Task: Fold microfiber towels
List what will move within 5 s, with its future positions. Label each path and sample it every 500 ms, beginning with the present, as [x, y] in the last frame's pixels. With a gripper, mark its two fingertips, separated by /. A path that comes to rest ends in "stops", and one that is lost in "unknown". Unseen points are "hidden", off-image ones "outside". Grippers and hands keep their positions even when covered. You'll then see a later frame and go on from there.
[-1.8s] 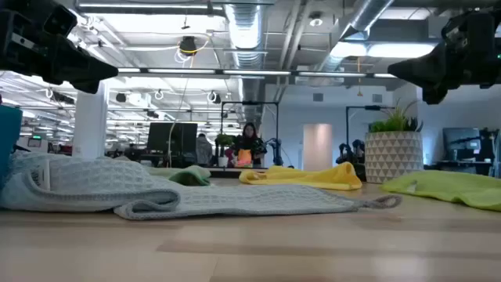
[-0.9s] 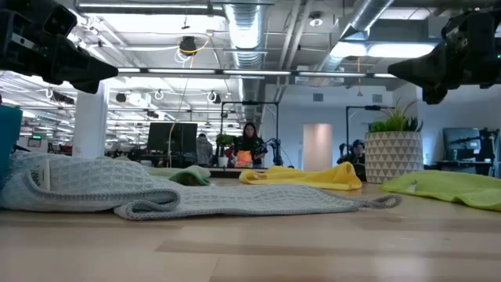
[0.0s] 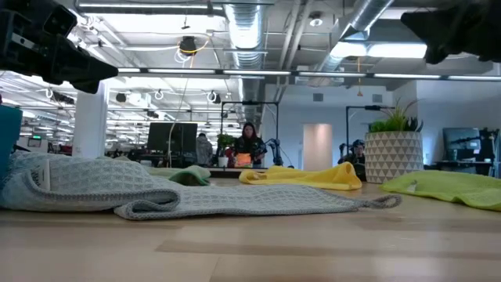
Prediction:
robot's left gripper: [117, 73]/[117, 73] [117, 73]/[117, 73] [122, 57]/[122, 57] [132, 47]/[132, 47] [158, 6]/[158, 6] [203, 56]/[203, 56] [209, 55]/[209, 55] [208, 55]/[208, 55] [208, 55]/[208, 55] [214, 58]/[214, 58] [230, 101]/[232, 101]
robot's right gripper: [402, 15]/[401, 17] [402, 15]/[401, 17] [397, 22]/[397, 22] [375, 65]/[375, 65] [352, 100]/[352, 100] [347, 120]/[347, 121] [357, 164]/[350, 162] [350, 192]/[342, 186] [349, 194]/[348, 193] [341, 183]/[341, 183] [340, 178]/[340, 178]

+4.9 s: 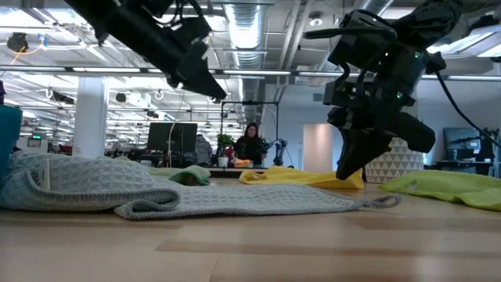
yellow microfiber towel: [302, 177] [302, 177] [303, 177] [303, 177] [303, 177] [303, 177] [303, 177] [303, 177] [304, 172] [301, 146] [277, 116]
robot's left gripper: [226, 97]/[227, 97] [263, 121]/[270, 124] [254, 150]/[262, 155] [256, 165]/[263, 170] [250, 163]/[256, 170] [246, 168]/[252, 175] [248, 171]/[253, 177] [246, 174]/[248, 176] [253, 156]/[253, 156] [250, 96]/[250, 96] [232, 53]/[232, 53]
robot's right gripper: [340, 178]/[340, 178] [340, 178]/[340, 178] [350, 183]/[349, 182] [348, 182]/[347, 181] [346, 181]/[346, 181] [347, 181]/[346, 181] [347, 181]/[346, 181] [347, 181]/[346, 181] [349, 166]/[349, 166] [344, 112]/[344, 112] [337, 76]/[337, 76]

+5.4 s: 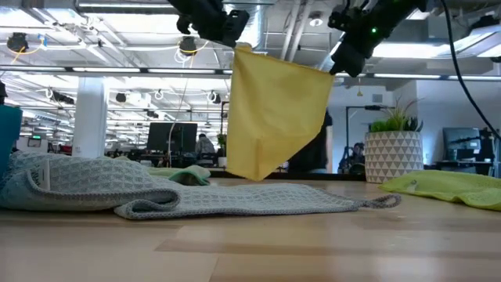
yellow microfiber towel: [274, 109] [271, 107] [277, 114] [277, 126] [276, 137] [287, 151] [301, 164] stops
robot's left gripper: [234, 44]/[234, 44] [228, 50]/[228, 50] [229, 57]/[229, 57] [223, 78]/[223, 78] [215, 90]/[215, 90] [202, 93]/[202, 93] [200, 92]/[200, 92] [193, 113]/[193, 114] [199, 140]/[196, 145] [197, 148]/[195, 153] [203, 162]/[199, 168]
robot's right gripper: [331, 73]/[331, 73] [331, 67]/[331, 67] [331, 61]/[331, 61] [334, 87]/[334, 87] [346, 96]/[346, 96] [371, 128]/[371, 127] [370, 124]/[370, 124] [369, 123]/[369, 123] stops

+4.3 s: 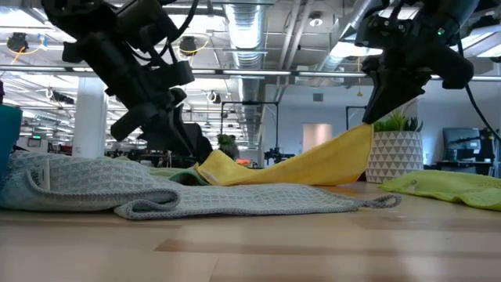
yellow microfiber towel: [301, 164] [301, 164] [301, 164] [301, 164] [291, 157] [283, 146] [278, 135] [274, 128] [271, 121] [272, 129] [274, 142]
robot's left gripper: [194, 149]/[192, 154] [203, 153]/[200, 158] [202, 163]/[199, 170] [200, 168]/[200, 168] [223, 120]/[223, 120] [238, 80]/[238, 80] [230, 77]/[230, 77] [232, 51]/[232, 51] [235, 52]/[235, 52] [226, 59]/[226, 59] [223, 86]/[223, 86]
robot's right gripper: [367, 122]/[366, 122] [367, 122]/[366, 122] [367, 122]/[366, 122] [367, 122]/[366, 122] [357, 112]/[357, 112] [339, 108]/[339, 108] [329, 90]/[330, 90] [325, 68]/[325, 67] [322, 73]/[322, 73] [327, 72]/[327, 71] [329, 94]/[329, 94]

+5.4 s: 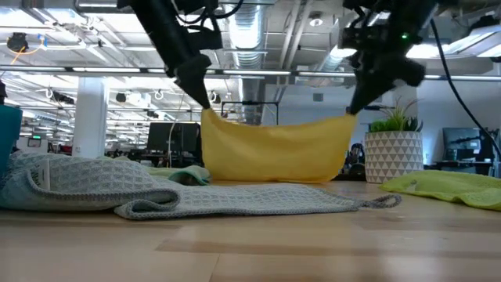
yellow microfiber towel: [276, 151] [277, 154] [279, 157] [282, 161] [282, 162] [283, 170] [285, 177] stops
robot's left gripper: [209, 108]/[209, 108] [195, 121]/[195, 121] [201, 117]/[201, 117] [210, 140]/[210, 140] [210, 145]/[210, 145] [208, 142]/[212, 144] [216, 146]/[221, 150] [222, 152]/[220, 159] [224, 160]/[221, 168] [221, 169]/[219, 179] [218, 183]/[218, 183]
robot's right gripper: [353, 115]/[353, 115] [385, 137]/[385, 137] [356, 133]/[356, 133] [351, 134]/[351, 134] [349, 134]/[349, 134] [346, 134]/[347, 133] [344, 135]/[347, 131] [353, 154]/[343, 149] [351, 181]/[341, 174] [352, 186]/[343, 179] [352, 191]/[345, 185]

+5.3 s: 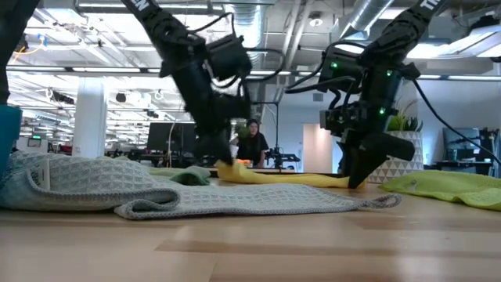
yellow microfiber towel: [288, 177] [294, 170] [306, 173] [318, 172] [319, 174] [320, 176] [323, 178] [323, 178] [323, 178] [325, 177] [335, 175]
robot's left gripper: [233, 164]/[233, 164] [277, 136]/[277, 136] [302, 136]/[302, 136] [327, 138]/[327, 138] [329, 143]/[329, 145] [330, 136]/[333, 145] [309, 128]/[311, 134] [268, 96]/[268, 97] [259, 79]/[258, 81] [256, 81]/[255, 83] [255, 82]/[254, 84]
robot's right gripper: [352, 191]/[346, 186] [347, 176]/[342, 172] [351, 141]/[348, 138] [363, 135]/[360, 132] [366, 136]/[362, 133] [371, 138]/[366, 135] [367, 157]/[360, 153] [345, 175]/[336, 169] [344, 182]/[336, 176] [341, 172]/[340, 172] [353, 149]/[352, 149]

